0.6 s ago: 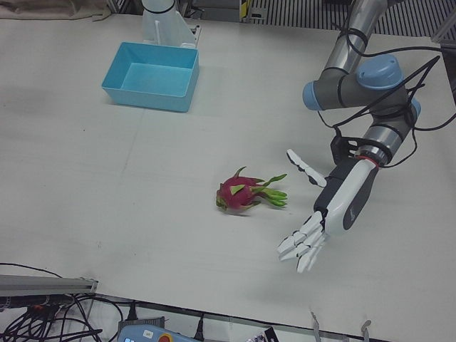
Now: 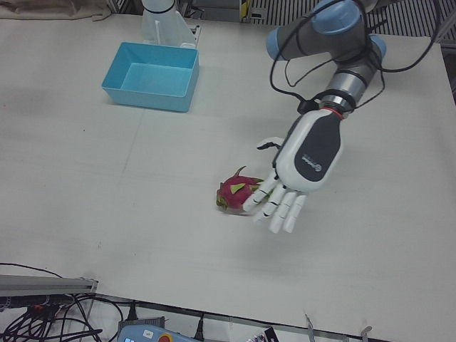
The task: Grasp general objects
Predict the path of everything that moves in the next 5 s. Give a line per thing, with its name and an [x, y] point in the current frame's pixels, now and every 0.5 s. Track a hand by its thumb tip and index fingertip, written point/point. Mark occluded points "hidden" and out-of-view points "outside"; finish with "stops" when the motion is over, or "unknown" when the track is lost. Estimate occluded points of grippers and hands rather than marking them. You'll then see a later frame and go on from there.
pink dragon fruit with green leaves: [247, 193] [247, 193] [247, 193] [247, 193] [247, 193] [247, 193] [248, 192] [248, 189] [243, 182] [222, 162] [167, 113]
white five-fingered robot hand: [258, 148]/[245, 208] [235, 146]/[225, 207] [211, 145]/[205, 206] [201, 147]/[195, 207] [215, 156]/[205, 213] [228, 165]/[215, 219] [235, 170]/[222, 218] [237, 172]/[226, 212] [233, 169]/[222, 202] [213, 149]/[198, 180] [160, 99]/[139, 124]

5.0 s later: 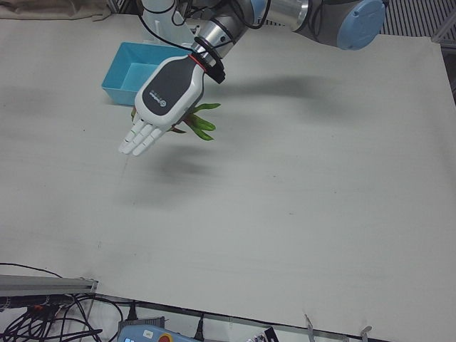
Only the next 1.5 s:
pink dragon fruit with green leaves: [169, 115] [144, 78] [120, 41] [115, 43]
white five-fingered robot hand: [161, 100]/[140, 126] [137, 67]/[113, 86] [113, 33]/[86, 46] [103, 29]/[65, 43]

